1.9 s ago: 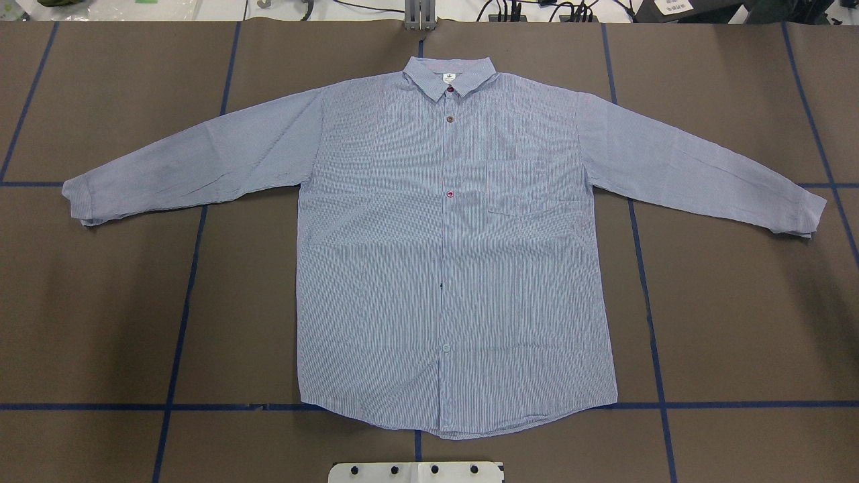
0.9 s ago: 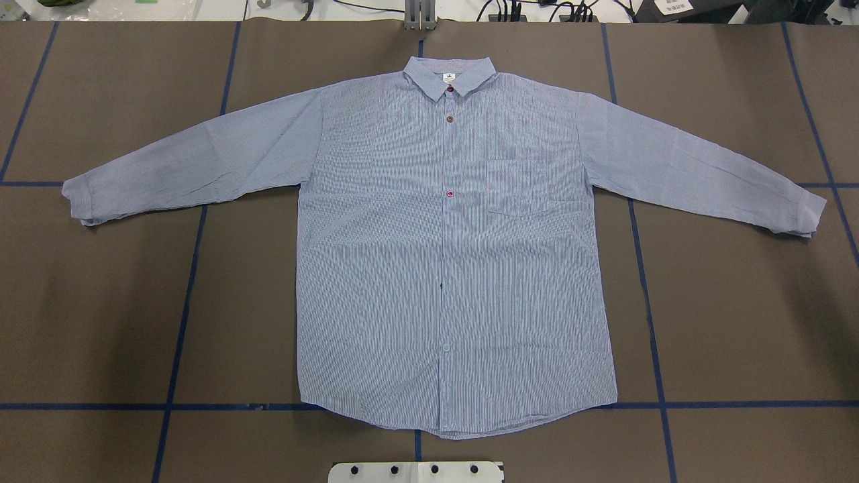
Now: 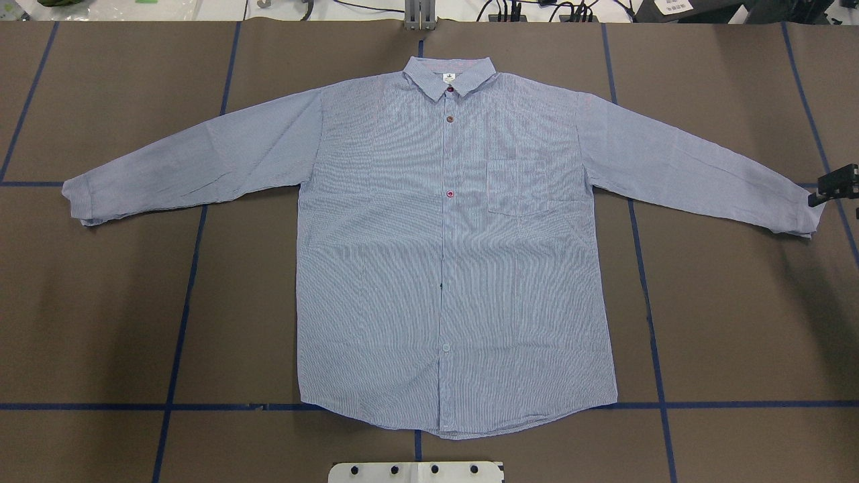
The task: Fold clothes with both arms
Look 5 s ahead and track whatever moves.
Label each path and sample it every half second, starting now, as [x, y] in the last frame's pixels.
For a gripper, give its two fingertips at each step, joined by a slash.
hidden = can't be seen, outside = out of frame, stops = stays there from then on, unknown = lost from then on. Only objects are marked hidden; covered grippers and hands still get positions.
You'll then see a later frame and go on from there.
robot's right gripper: [810, 201]/[856, 213] [801, 213]/[840, 225] [798, 223]/[835, 235] [795, 224]/[826, 233] [791, 222]/[821, 231] [789, 221]/[813, 230] [781, 209]/[781, 209] [743, 173]/[743, 173] [772, 203]/[787, 209] [786, 218]/[828, 235] [790, 218]/[813, 229]

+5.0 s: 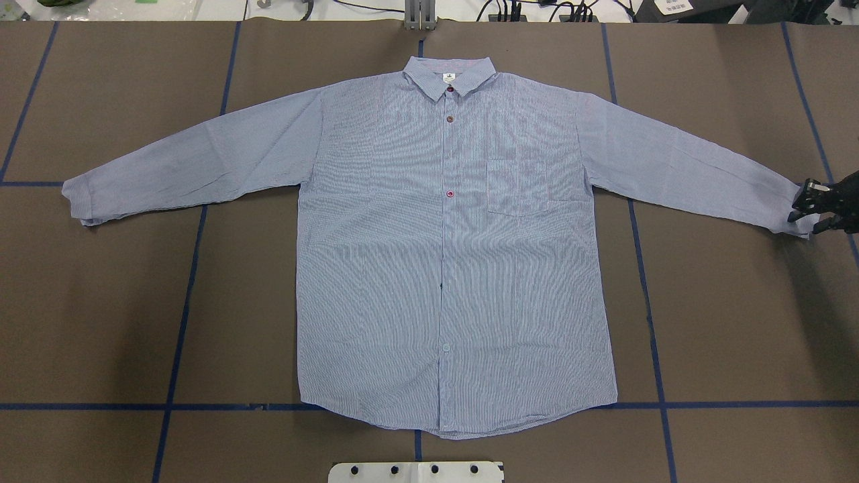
blue striped shirt: [448, 236] [448, 236] [448, 236] [448, 236] [448, 236] [445, 236] [436, 237] [429, 239] stops
robot's right gripper: [790, 219]/[813, 229] [792, 220]/[812, 230] [800, 224]/[801, 224] [802, 220]/[802, 220] [801, 207]/[802, 207] [746, 151]/[746, 151] [626, 106]/[627, 106] [497, 89]/[497, 89] [406, 102]/[407, 102] [374, 119]/[380, 122] [344, 108]/[385, 134]

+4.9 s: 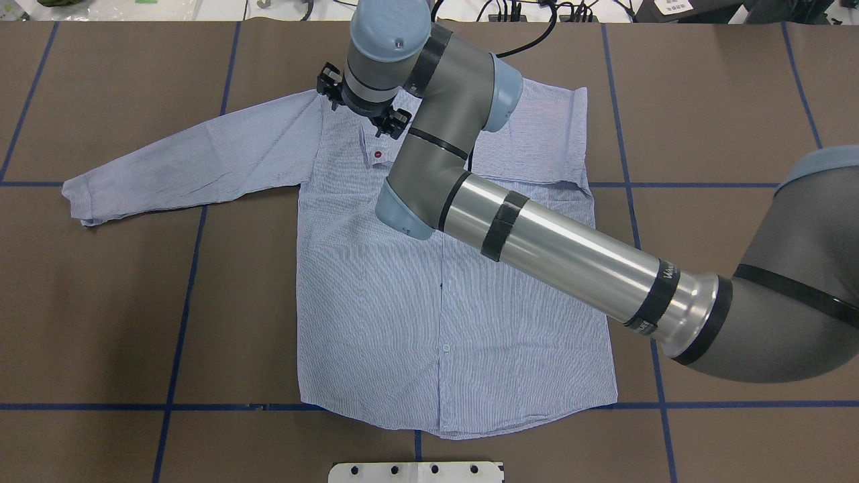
blue striped shirt: [424, 241] [424, 241] [424, 241] [424, 241] [424, 241] [424, 241] [427, 241] [437, 245] [449, 250] stops
robot's left gripper: outside outside/[10, 158] [30, 200]/[71, 193] [49, 215]/[82, 210] [60, 216]/[79, 214] [70, 213]/[78, 212] [104, 187]/[104, 187] [248, 160]/[248, 160] [415, 165]/[415, 165] [492, 151]/[492, 151] [496, 143]/[496, 142]
robot's right gripper: [341, 109]/[379, 132] [422, 98]/[463, 128] [497, 91]/[537, 121] [513, 96]/[553, 127] [516, 97]/[556, 127] [522, 98]/[562, 128] [535, 97]/[575, 128] [584, 104]/[625, 136] [639, 112]/[682, 142] [650, 114]/[693, 144] [650, 115]/[693, 146]

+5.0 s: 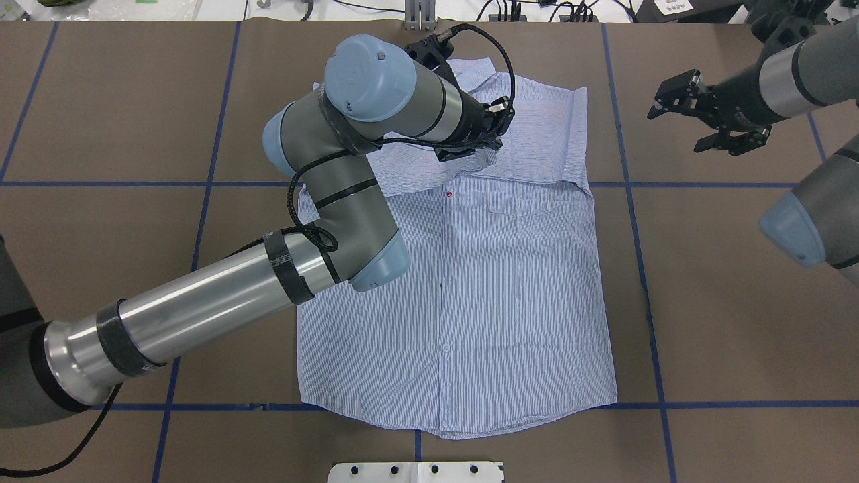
robot's left gripper: [497, 143]/[497, 143] [512, 148]/[526, 140] [461, 172]/[505, 148] [340, 213]/[381, 200] [312, 227]/[354, 215] [314, 234]/[356, 221] [315, 235]/[357, 222] [309, 258]/[351, 243] [277, 335]/[319, 319] [301, 399]/[343, 381] [325, 406]/[361, 391]
robot's right gripper: [651, 116]/[694, 146] [666, 130]/[710, 158] [648, 159]/[692, 187] [604, 276]/[647, 310] [584, 378]/[624, 414] [588, 383]/[623, 415] [595, 386]/[622, 410] [607, 394]/[609, 396] [632, 383]/[633, 384] [640, 379]/[641, 380] [639, 378]/[640, 378]

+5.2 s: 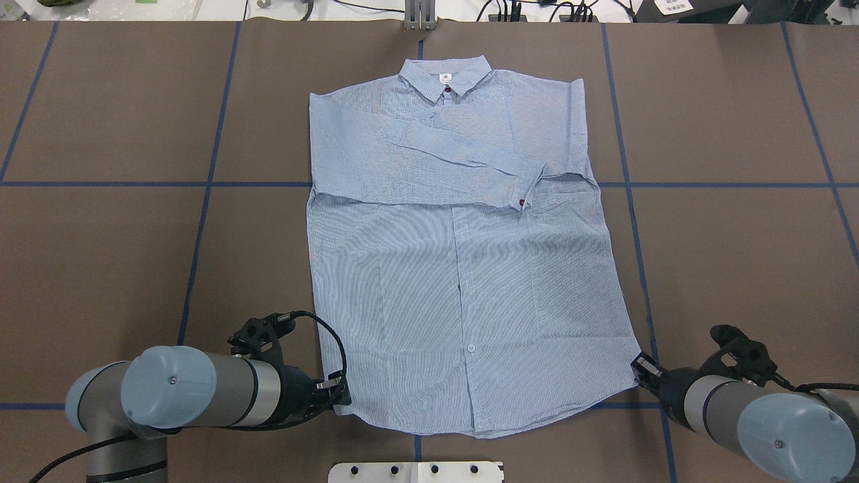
blue striped shirt: [462, 251] [461, 236] [459, 222] [454, 188] [447, 165] [447, 157] [447, 150] stops
robot's left gripper: [334, 402]/[353, 394] [330, 396]/[330, 396] [333, 319]/[334, 319] [315, 207]/[315, 206] [309, 137]/[309, 137] [321, 94]/[321, 94] [318, 77]/[319, 77] [282, 64]/[304, 53] [241, 53]/[283, 33] [234, 54]/[276, 34] [234, 53]/[276, 33]
robot's right gripper: [640, 377]/[640, 378] [635, 380]/[636, 381] [656, 325]/[656, 325] [633, 223]/[634, 224] [606, 140]/[607, 141] [600, 103]/[601, 104] [591, 91]/[591, 91] [577, 77]/[584, 84] [562, 77]/[582, 96] [583, 167]/[608, 188] [587, 189]/[611, 211]

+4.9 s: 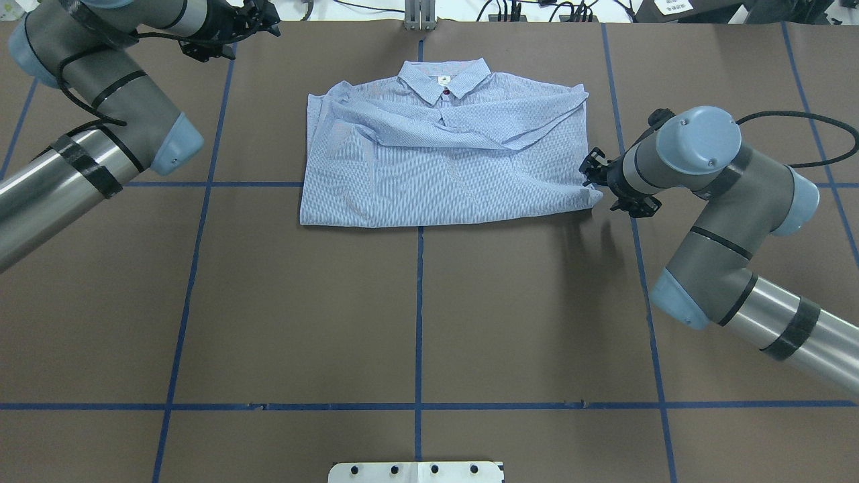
blue striped shirt: [447, 149] [447, 149] [457, 163] [499, 223] [541, 352] [544, 365] stops
robot's left gripper: [234, 53]/[276, 33] [232, 54]/[274, 34] [231, 58]/[273, 37] [247, 94]/[288, 73] [287, 175]/[326, 148] [332, 268]/[368, 241] [356, 305]/[386, 284] [368, 304]/[392, 287] [375, 301]/[394, 288] [380, 299]/[397, 286] [385, 282]/[385, 282]
robot's right gripper: [587, 188]/[612, 210] [585, 192]/[597, 205] [593, 200]/[594, 201] [623, 315]/[624, 315] outside [588, 420]/[627, 462] [589, 228]/[641, 264] [609, 191]/[662, 221] stops

